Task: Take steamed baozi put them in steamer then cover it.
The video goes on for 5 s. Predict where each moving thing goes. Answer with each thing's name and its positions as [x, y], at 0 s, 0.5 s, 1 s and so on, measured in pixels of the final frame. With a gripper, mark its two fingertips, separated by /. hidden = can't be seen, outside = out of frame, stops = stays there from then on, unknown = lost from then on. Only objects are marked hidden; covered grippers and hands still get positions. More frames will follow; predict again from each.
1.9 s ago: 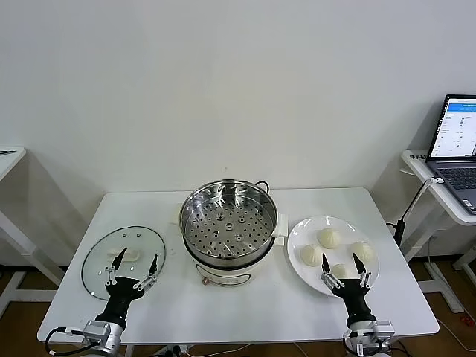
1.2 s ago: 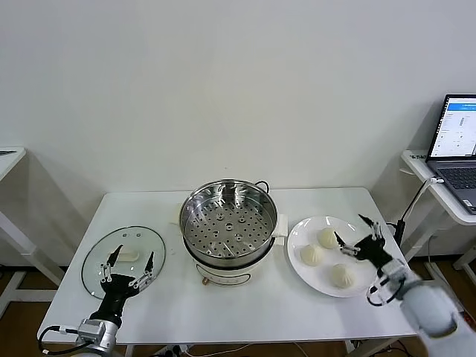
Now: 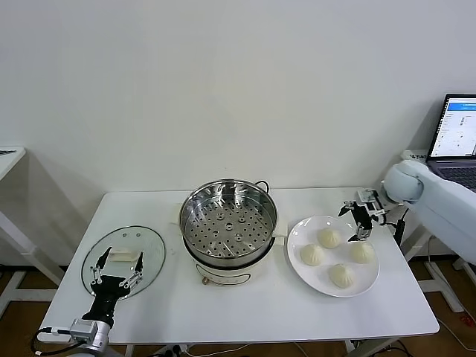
white baozi: [329, 238] [329, 238] [329, 238] [329, 238] [327, 237] [329, 234] [312, 197] [282, 177] [248, 183] [235, 193] [234, 198]
robot's left gripper: [110, 250]/[143, 254] [108, 251]/[141, 256] [109, 252]/[142, 257] [107, 252]/[140, 257] [105, 252]/[138, 257] [104, 252]/[137, 256] [102, 252]/[136, 256] [96, 252]/[130, 256] [88, 253]/[123, 257] [85, 253]/[120, 257] [84, 254]/[119, 258]
robot's right gripper: [338, 217]/[347, 242] [331, 226]/[340, 249] [326, 226]/[335, 249] [326, 227]/[335, 248] [326, 228]/[333, 247] [328, 218]/[335, 237] [303, 180]/[319, 198] [262, 170]/[286, 179] [228, 186]/[252, 188] [222, 199]/[244, 202] [221, 202]/[243, 206]

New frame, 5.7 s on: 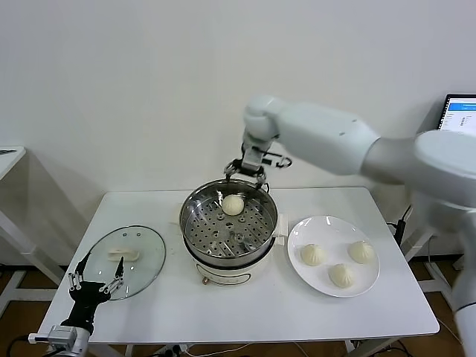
white baozi: [312, 254] [312, 254] [312, 254] [312, 254] [312, 254] [312, 254] [312, 254] [312, 253] [312, 237] [296, 209] [253, 203]
robot's left gripper: [89, 255]/[124, 259] [95, 255]/[130, 259] [99, 254]/[134, 259] [100, 255]/[134, 259] [100, 255]/[134, 259] [102, 255]/[136, 260] [102, 255]/[136, 260] [103, 255]/[136, 259] [103, 253]/[137, 258] [104, 251]/[138, 255] [98, 250]/[132, 254]
robot's right gripper: [239, 176]/[266, 186] [303, 178]/[325, 200] [322, 213]/[333, 237] [319, 228]/[326, 253] [316, 239]/[323, 263] [312, 243]/[319, 267] [311, 244]/[318, 266] [311, 244]/[317, 264] [316, 227]/[322, 247] [289, 191]/[296, 213] [242, 194]/[249, 217]

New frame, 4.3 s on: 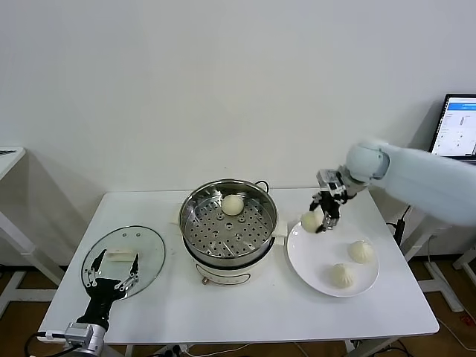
white baozi: [312, 221] [271, 199] [232, 209] [219, 214] [211, 221] [209, 225] stops
robot's left gripper: [105, 251]/[139, 256] [101, 250]/[135, 255] [95, 250]/[130, 254] [91, 252]/[126, 255] [90, 253]/[125, 256] [91, 253]/[126, 257] [94, 253]/[129, 257] [98, 253]/[133, 257] [104, 253]/[138, 258] [105, 255]/[139, 259] [107, 256]/[140, 261]
robot's right gripper: [304, 204]/[311, 226] [260, 189]/[267, 212] [222, 205]/[229, 227] [214, 207]/[219, 228] [209, 212]/[213, 233] [208, 212]/[212, 236] [223, 194]/[229, 219] [285, 196]/[293, 221] [325, 227]/[334, 253] [336, 249]/[346, 275] [340, 260]/[351, 285]

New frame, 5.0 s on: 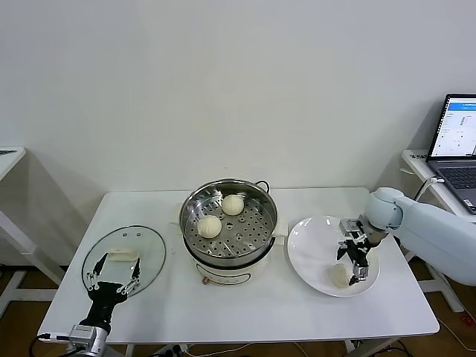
white baozi: [342, 275] [342, 275] [342, 271] [337, 259] [312, 216] [284, 183] [252, 203] [238, 226] [235, 238] [236, 242] [235, 244]
robot's left gripper: [107, 256]/[140, 261] [107, 256]/[140, 261] [107, 256]/[140, 261] [107, 255]/[141, 260] [106, 254]/[139, 260] [102, 256]/[136, 261] [99, 257]/[132, 262] stops
robot's right gripper: [340, 260]/[351, 285] [340, 262]/[352, 287] [339, 265]/[349, 287] [337, 246]/[347, 268] [316, 189]/[332, 208] [265, 179]/[289, 189] [237, 206]/[263, 211] [224, 230]/[251, 232] [222, 241]/[249, 242] [225, 245]/[251, 246] [228, 225]/[258, 230]

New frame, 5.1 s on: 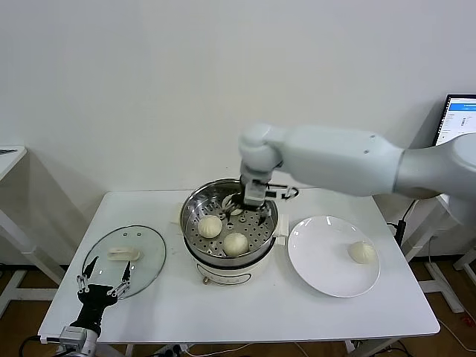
white baozi: [361, 252] [361, 252] [361, 252] [361, 252] [361, 252] [361, 252] [360, 251] [347, 235] [335, 219] [312, 212] [282, 211]
robot's left gripper: [97, 259]/[130, 263] [101, 258]/[134, 263] [104, 257]/[137, 262] [105, 257]/[138, 262] [105, 257]/[138, 262] [105, 258]/[138, 263] [105, 258]/[138, 263] [106, 256]/[139, 262] [106, 254]/[140, 260] [104, 252]/[137, 258] [97, 253]/[131, 258]
robot's right gripper: [235, 217]/[265, 223] [301, 198]/[324, 220] [352, 225]/[368, 249] [365, 235]/[378, 259] [360, 237]/[372, 261] [358, 240]/[371, 263] [357, 242]/[368, 261] [358, 239]/[368, 258] [338, 212]/[347, 232] [298, 196]/[307, 217] [259, 194]/[268, 214]

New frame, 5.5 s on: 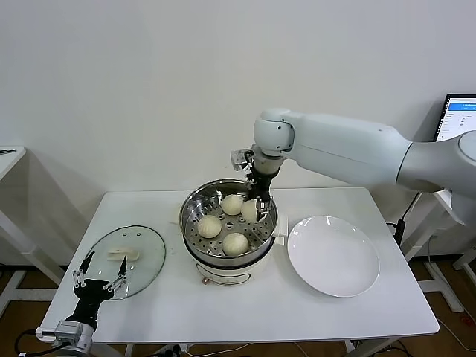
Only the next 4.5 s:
white baozi: [253, 210] [254, 217] [255, 224] stops
robot's left gripper: [93, 254]/[127, 258] [92, 254]/[126, 259] [93, 254]/[126, 259] [95, 255]/[129, 259] [97, 252]/[131, 257] [98, 250]/[132, 255] [100, 249]/[133, 255] [95, 247]/[127, 257] [104, 255]/[119, 271] [112, 246]/[122, 263]
robot's right gripper: [251, 202]/[259, 222] [251, 212]/[258, 231] [252, 209]/[260, 233] [260, 189]/[267, 214] [279, 159]/[276, 186] [327, 128]/[305, 147] [362, 173]/[332, 177] [368, 220]/[339, 217] [364, 232]/[335, 227] [362, 237]/[333, 231]

